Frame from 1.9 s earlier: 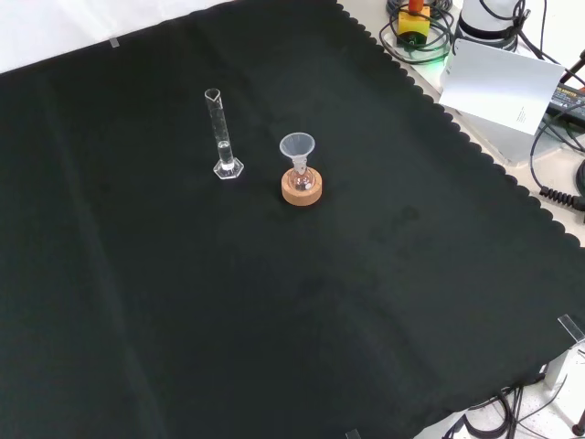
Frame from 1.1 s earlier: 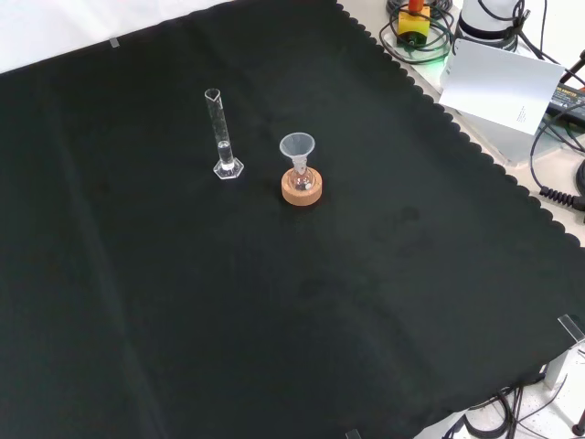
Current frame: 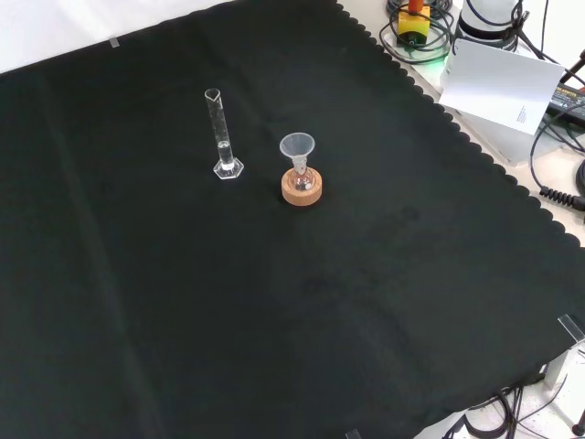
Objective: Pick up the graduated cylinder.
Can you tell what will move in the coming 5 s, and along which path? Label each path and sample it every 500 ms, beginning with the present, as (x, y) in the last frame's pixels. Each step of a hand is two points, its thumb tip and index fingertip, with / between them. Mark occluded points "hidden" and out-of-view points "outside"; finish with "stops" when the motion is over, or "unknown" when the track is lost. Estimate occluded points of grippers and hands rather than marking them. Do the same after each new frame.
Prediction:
white and black robot hand: outside outside outside outside (210, 62)/(160, 56) (215, 69)/(167, 70) (221, 76)/(173, 84) (227, 91)/(179, 103) (235, 91)/(185, 106) (238, 97)/(189, 111) (240, 106)/(192, 119)

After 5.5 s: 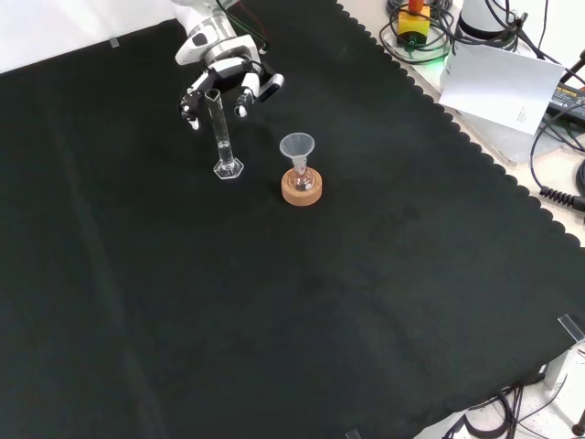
clear glass graduated cylinder: (221, 135) (221, 135) (221, 135) (221, 135) (221, 135) (220, 135) (217, 135) (217, 131) (215, 120) (217, 110) (223, 101)
white and black robot hand: (242, 114)/(196, 127) (238, 121)/(195, 133) (239, 132)/(197, 144) (236, 133)/(198, 145) (235, 133)/(203, 147) (233, 134)/(206, 148) (230, 135)/(207, 149) (229, 132)/(207, 145) (227, 123)/(205, 135) (230, 113)/(208, 124) (237, 104)/(214, 113)

